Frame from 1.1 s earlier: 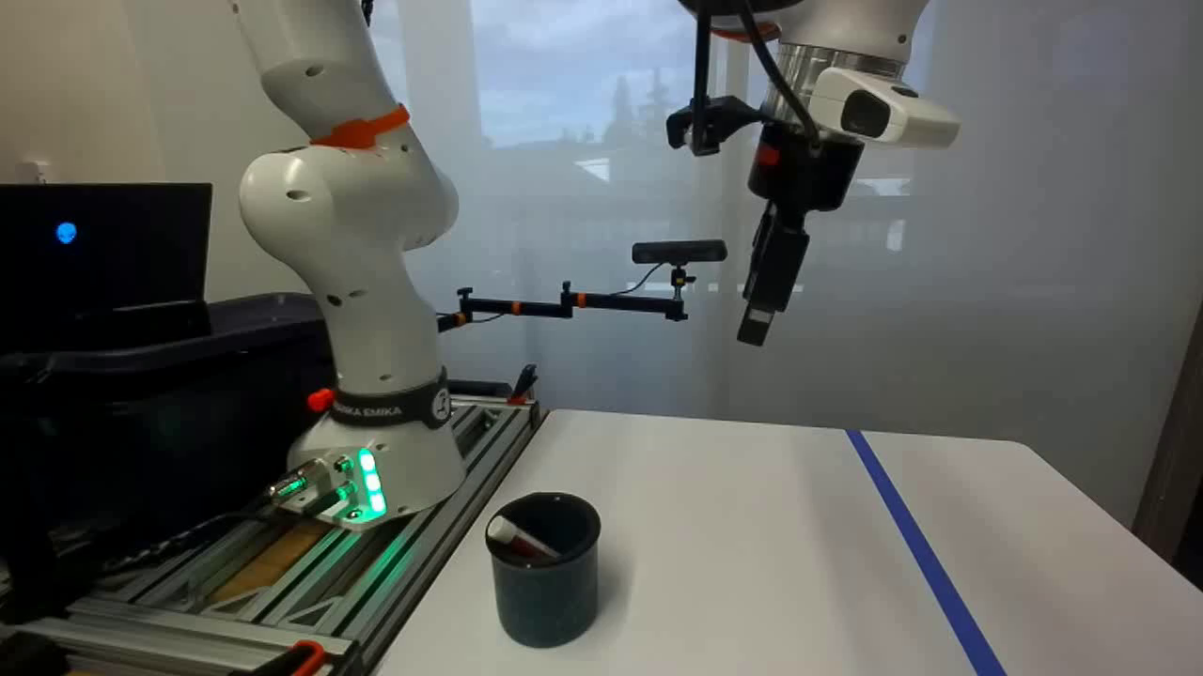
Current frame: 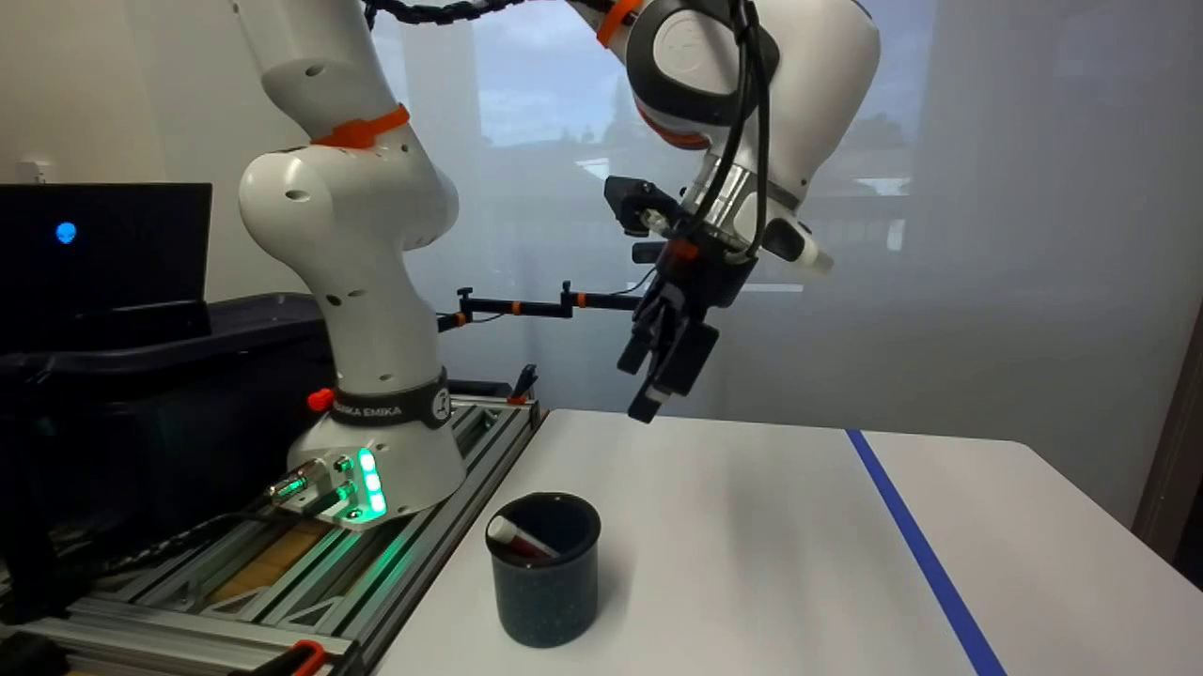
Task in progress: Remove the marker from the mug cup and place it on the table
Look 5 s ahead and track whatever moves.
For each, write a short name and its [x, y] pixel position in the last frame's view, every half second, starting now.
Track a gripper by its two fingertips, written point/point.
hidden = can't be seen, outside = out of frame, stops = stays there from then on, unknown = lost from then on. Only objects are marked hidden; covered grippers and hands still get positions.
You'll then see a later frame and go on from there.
red and white marker: [538, 552] [538, 552] [538, 552] [538, 552] [538, 552] [538, 552] [538, 552] [544, 548] [552, 542] [581, 507] [619, 475]
dark teal mug: [545, 569] [545, 569] [545, 569] [545, 569] [545, 569] [545, 569] [545, 569] [550, 570] [557, 571] [563, 570] [570, 569]
gripper: [637, 418]/[624, 374] [628, 427]/[612, 382] [614, 474]/[587, 433] [598, 502]/[571, 460] [576, 526]/[549, 474] [550, 535]/[535, 498] [533, 546]/[522, 511] [513, 557]/[509, 534] [520, 550]/[517, 537] [536, 487]/[532, 476] [571, 465]/[572, 456]

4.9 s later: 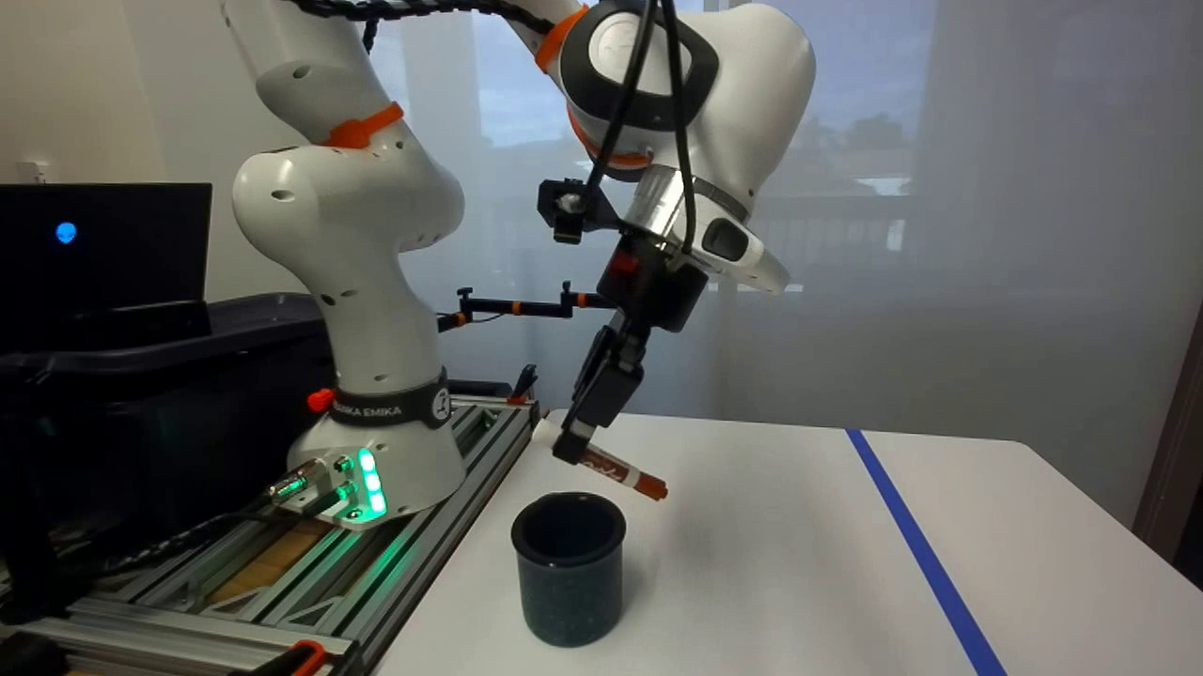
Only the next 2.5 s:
red and white marker: [613, 468] [663, 525] [713, 583] [760, 638] [765, 659] [765, 659]
gripper: [564, 460]/[564, 451] [661, 521]/[663, 510] [677, 596]/[681, 582] [717, 636]/[719, 619] [737, 635]/[733, 585] [701, 521]/[688, 471]

